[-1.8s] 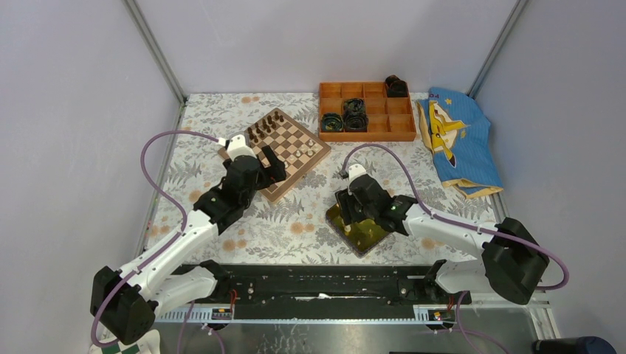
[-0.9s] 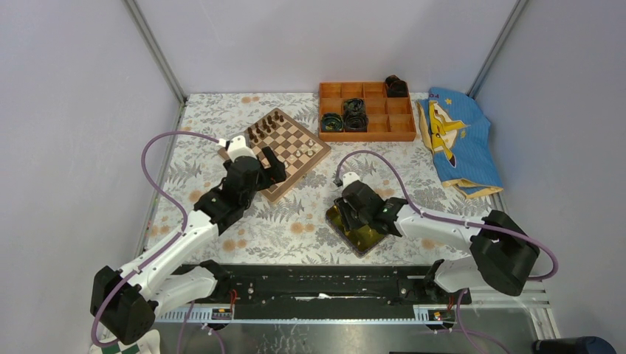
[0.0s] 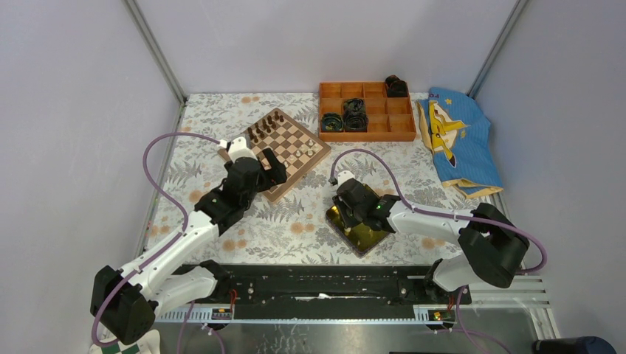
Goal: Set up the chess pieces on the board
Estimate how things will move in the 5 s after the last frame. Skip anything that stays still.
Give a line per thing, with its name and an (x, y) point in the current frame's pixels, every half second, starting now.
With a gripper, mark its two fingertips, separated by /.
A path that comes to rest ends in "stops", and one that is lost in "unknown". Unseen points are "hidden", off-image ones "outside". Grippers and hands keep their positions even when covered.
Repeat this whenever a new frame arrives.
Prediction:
robot's left gripper: (259, 173)/(283, 165) (259, 174)/(283, 165) (258, 173)/(283, 165) (258, 173)/(283, 165) (257, 173)/(282, 164) (253, 171)/(278, 162) (241, 172)/(265, 160) stops
robot's right gripper: (342, 218)/(346, 216) (343, 215)/(343, 215) (343, 209)/(343, 209) (338, 200)/(338, 200) (321, 188)/(321, 188) (293, 176)/(293, 176) (285, 172)/(285, 172) (287, 170)/(287, 170) (286, 170)/(286, 170) (284, 173)/(290, 169) (282, 174)/(290, 168)

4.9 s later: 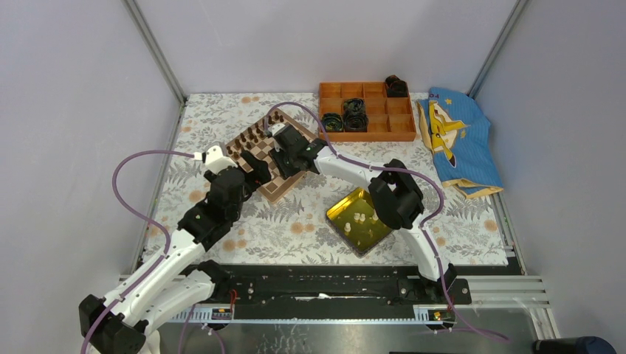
robot's right gripper: (282, 174)/(290, 168) (281, 174)/(288, 169) (278, 173)/(286, 169) (277, 172)/(285, 167) (295, 167)/(304, 161) (326, 187)/(345, 178) (342, 206)/(361, 199) (343, 219)/(358, 213) (342, 226)/(355, 220) (344, 228)/(353, 223) (348, 225)/(350, 224)

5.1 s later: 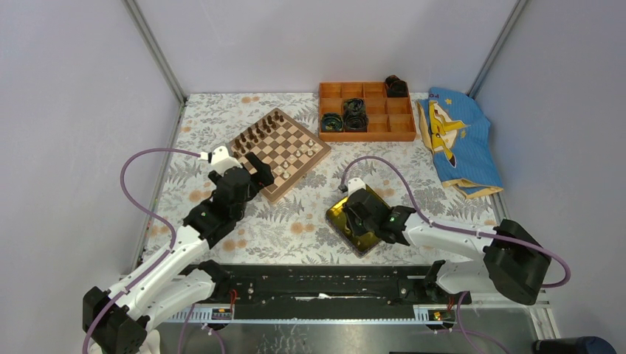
robot's right gripper: (349, 224)/(351, 223) (349, 218)/(351, 217) (339, 202)/(341, 201) (317, 184)/(318, 182) (304, 167)/(306, 166) (296, 159)/(297, 158) (293, 163)/(295, 162) (293, 167)/(294, 166) stops

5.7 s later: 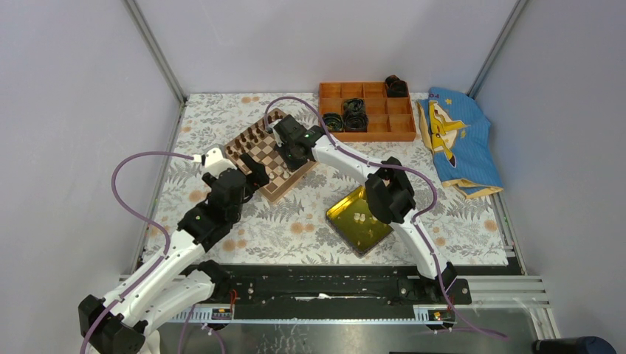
robot's right gripper: (291, 169)/(293, 167) (290, 168)/(292, 166) (292, 166)/(294, 165) (292, 164)/(294, 162) (292, 164)/(294, 162) (293, 164)/(295, 163) (293, 166)/(295, 165) (292, 167)/(295, 165) (289, 173)/(295, 168) (291, 174)/(298, 168) (297, 173)/(310, 162)

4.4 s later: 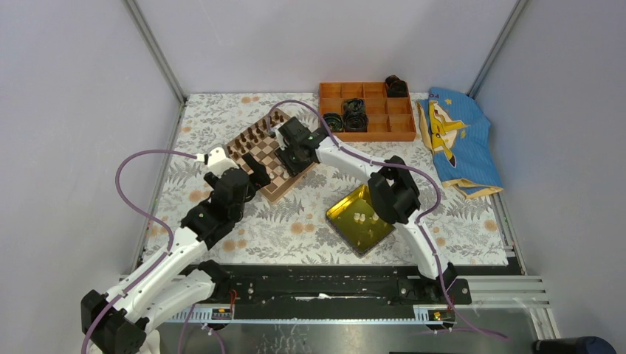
robot's right gripper: (290, 175)/(298, 169) (295, 172)/(306, 163) (303, 172)/(323, 155) (318, 167)/(341, 156) (344, 179)/(364, 173) (364, 194)/(385, 194) (369, 196)/(383, 197) (373, 204)/(384, 204) (373, 207)/(382, 208) (373, 211)/(382, 211) (375, 212)/(379, 212)

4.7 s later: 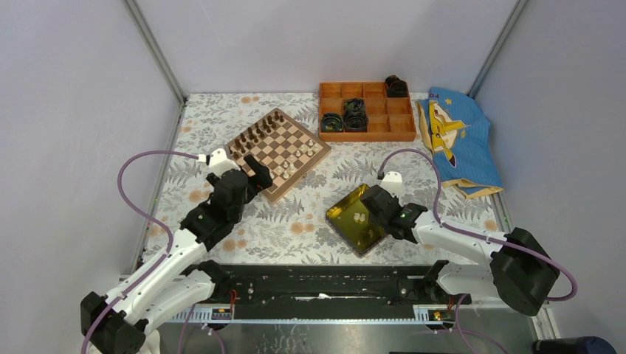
robot's right gripper: (374, 211)/(381, 212) (376, 212)/(378, 212) (375, 212)/(378, 212) (375, 212)/(378, 211) (368, 202)/(370, 202) (351, 189)/(354, 189) (325, 169)/(327, 169) (316, 162)/(318, 162) (311, 160)/(314, 160) (303, 156)/(305, 155) (300, 158)/(302, 157)

